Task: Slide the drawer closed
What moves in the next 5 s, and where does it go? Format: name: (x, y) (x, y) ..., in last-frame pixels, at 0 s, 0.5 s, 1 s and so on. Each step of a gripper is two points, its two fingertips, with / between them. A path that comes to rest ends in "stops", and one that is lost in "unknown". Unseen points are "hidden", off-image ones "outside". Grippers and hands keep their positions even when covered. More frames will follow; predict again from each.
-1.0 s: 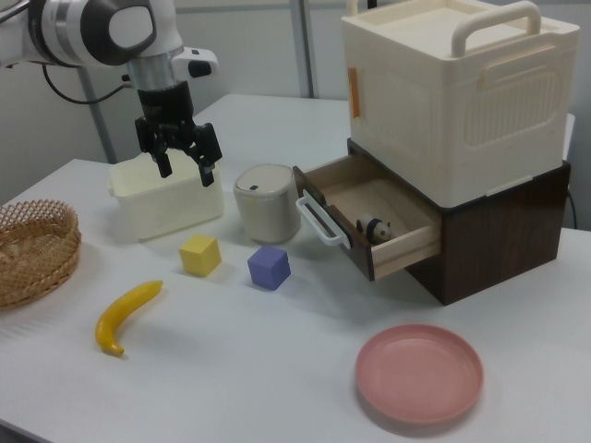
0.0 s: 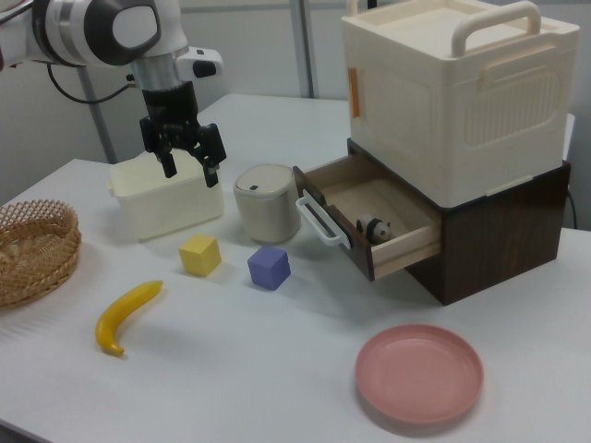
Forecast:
wooden drawer with white handle: (369, 213) (369, 213) (369, 213) (369, 213) (369, 213) (369, 213) (369, 213) (375, 211) (396, 203) (416, 196) (424, 193)
small panda toy: (374, 229) (374, 229) (374, 229) (374, 229) (374, 229) (374, 229) (374, 229) (379, 227) (401, 218) (419, 210) hidden
gripper: (213, 185)/(175, 176) (212, 185)/(175, 177) (198, 188)/(190, 187) (196, 191)/(196, 191) (235, 214)/(235, 214) (274, 256)/(274, 256) (302, 251)/(302, 251) (314, 249)/(314, 249) (343, 241)/(343, 241) (364, 226)/(363, 226) (379, 223)/(379, 223)

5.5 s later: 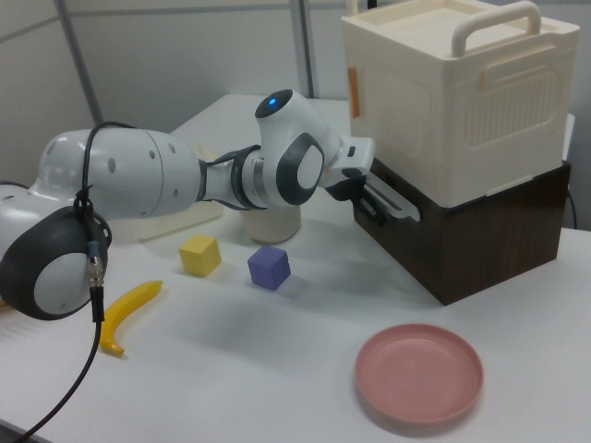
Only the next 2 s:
gripper: (384, 221)/(384, 221) (382, 217)/(382, 217) (317, 206)/(317, 206) (228, 188)/(228, 188) (194, 176)/(175, 174)

